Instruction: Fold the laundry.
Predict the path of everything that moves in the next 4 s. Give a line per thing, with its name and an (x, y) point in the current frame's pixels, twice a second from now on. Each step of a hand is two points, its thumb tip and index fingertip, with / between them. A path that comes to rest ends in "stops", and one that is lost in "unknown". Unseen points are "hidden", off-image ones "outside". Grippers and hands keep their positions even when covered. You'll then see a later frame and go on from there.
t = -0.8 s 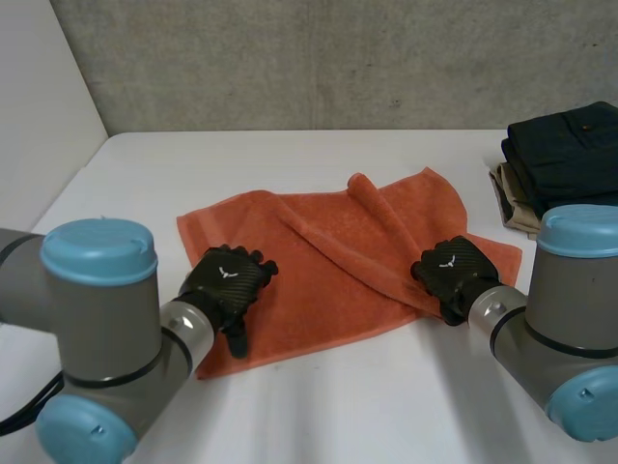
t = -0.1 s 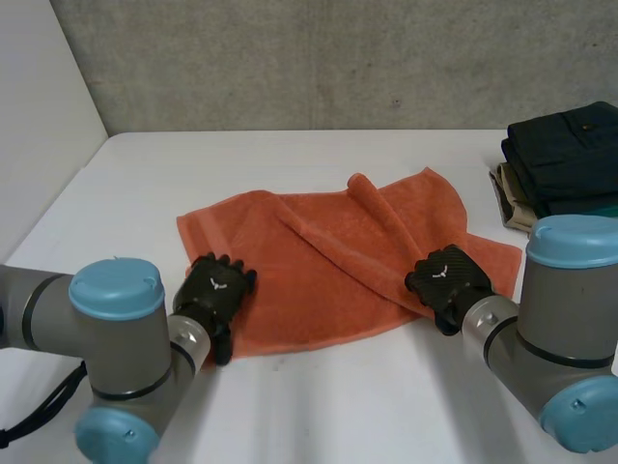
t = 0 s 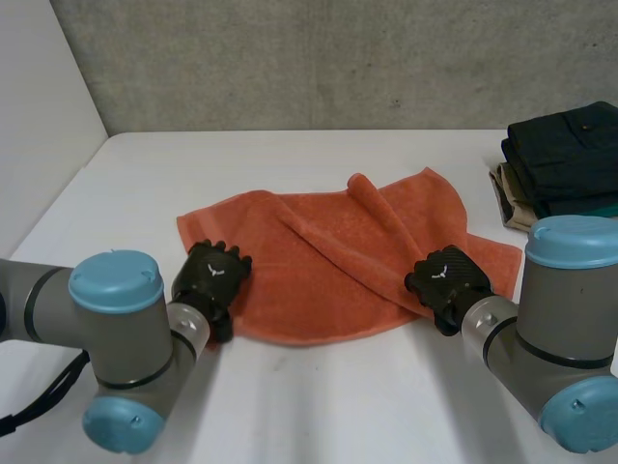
orange towel: (333, 264) (343, 248) (345, 237) (332, 230) (325, 191) (328, 116) (323, 165) (324, 246) (333, 295)
left robot hand: (223, 337)/(245, 268) (184, 243)/(195, 200) (155, 180)/(158, 155) (136, 174)/(136, 151) (108, 139)/(108, 117) (84, 43)/(82, 24) (114, 155)/(114, 135) (126, 279)/(133, 257) (103, 318)/(119, 292)
right robot hand: (445, 330)/(409, 284) (479, 309)/(437, 248) (502, 296)/(464, 235) (517, 267)/(497, 232) (533, 226)/(522, 207) outside outside (534, 263)/(512, 237) (566, 306)/(531, 282)

